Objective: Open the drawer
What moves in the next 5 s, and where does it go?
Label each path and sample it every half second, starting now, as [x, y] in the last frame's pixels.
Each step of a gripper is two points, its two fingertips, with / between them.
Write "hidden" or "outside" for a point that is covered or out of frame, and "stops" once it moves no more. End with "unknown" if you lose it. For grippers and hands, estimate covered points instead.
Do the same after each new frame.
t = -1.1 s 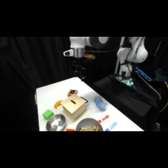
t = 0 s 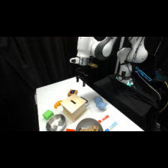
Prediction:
wooden drawer with red front and black handle: [78, 104] [78, 104] [78, 104] [78, 104] [78, 104] [78, 104] [78, 104] [80, 103] [82, 101] [84, 100] [85, 100]
gripper: [78, 82]/[84, 86] [79, 86]/[84, 91] [79, 91]/[85, 95] [77, 94]/[83, 99] [77, 95]/[83, 99] [77, 97]/[83, 101] [77, 98]/[83, 102] [80, 97]/[85, 101] [82, 95]/[88, 99] [85, 93]/[90, 97] [84, 91]/[90, 94]

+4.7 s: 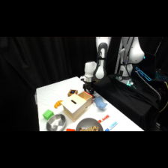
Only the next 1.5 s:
gripper: [85, 92]/[91, 96] [83, 89]/[88, 93] [81, 86]/[87, 90] [81, 80]/[87, 84]

